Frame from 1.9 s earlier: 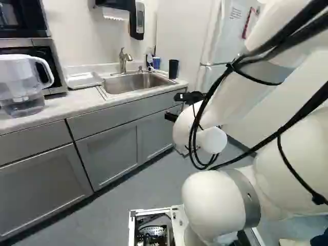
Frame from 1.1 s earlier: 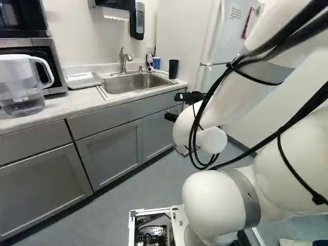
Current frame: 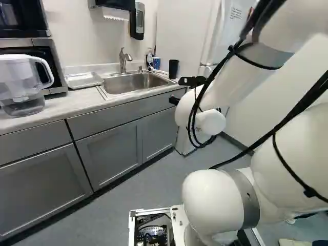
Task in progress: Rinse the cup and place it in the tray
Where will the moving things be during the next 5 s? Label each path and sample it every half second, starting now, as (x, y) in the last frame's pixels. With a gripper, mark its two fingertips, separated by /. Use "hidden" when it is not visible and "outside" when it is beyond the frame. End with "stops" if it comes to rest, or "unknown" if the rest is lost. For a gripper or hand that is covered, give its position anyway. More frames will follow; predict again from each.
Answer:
black two-finger gripper: (172, 97)/(195, 98) (171, 89)/(195, 90) (171, 85)/(194, 86) (171, 80)/(194, 81) (170, 75)/(194, 76) (170, 70)/(193, 71) (170, 65)/(194, 66) (170, 61)/(193, 62) (170, 57)/(193, 58) (170, 53)/(194, 54) (170, 49)/(194, 50)

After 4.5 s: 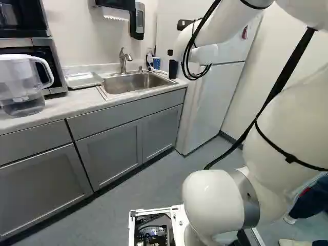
metal faucet handle: (121, 52) (121, 52) (121, 52) (121, 52) (121, 52) (126, 53) (131, 53) (135, 53) (149, 54) (160, 54) (168, 55)
black two-finger gripper: (170, 53)/(194, 54) (170, 49)/(194, 50) (170, 45)/(194, 46) (171, 41)/(194, 42) stops

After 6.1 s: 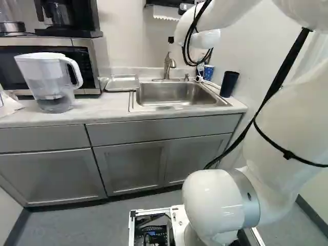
black two-finger gripper: (171, 41)/(194, 42) (171, 41)/(194, 42) (171, 41)/(194, 42) (170, 42)/(194, 43) (169, 45)/(193, 46) (169, 48)/(192, 49) (169, 51)/(191, 52) (168, 53)/(190, 54) stops

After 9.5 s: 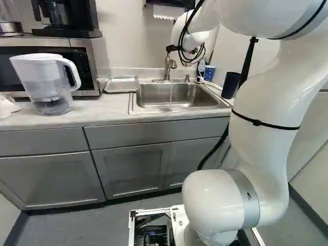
black two-finger gripper: (169, 51)/(191, 52) (168, 54)/(190, 55) (167, 57)/(190, 58) (166, 61)/(190, 63) (166, 69)/(190, 71) (167, 77)/(190, 78) (167, 79)/(190, 79) (168, 78)/(191, 79) (170, 77)/(193, 78) (174, 74)/(197, 77) (173, 71)/(197, 75)

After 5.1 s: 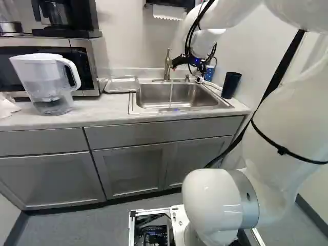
black two-finger gripper: (173, 70)/(197, 74) (174, 66)/(198, 72) (176, 63)/(198, 70) (178, 60)/(201, 68) (182, 59)/(205, 66) (185, 55)/(208, 62) (189, 53)/(213, 59) (193, 55)/(218, 59) (196, 60)/(221, 63) (199, 65)/(223, 68) (200, 71)/(224, 73)

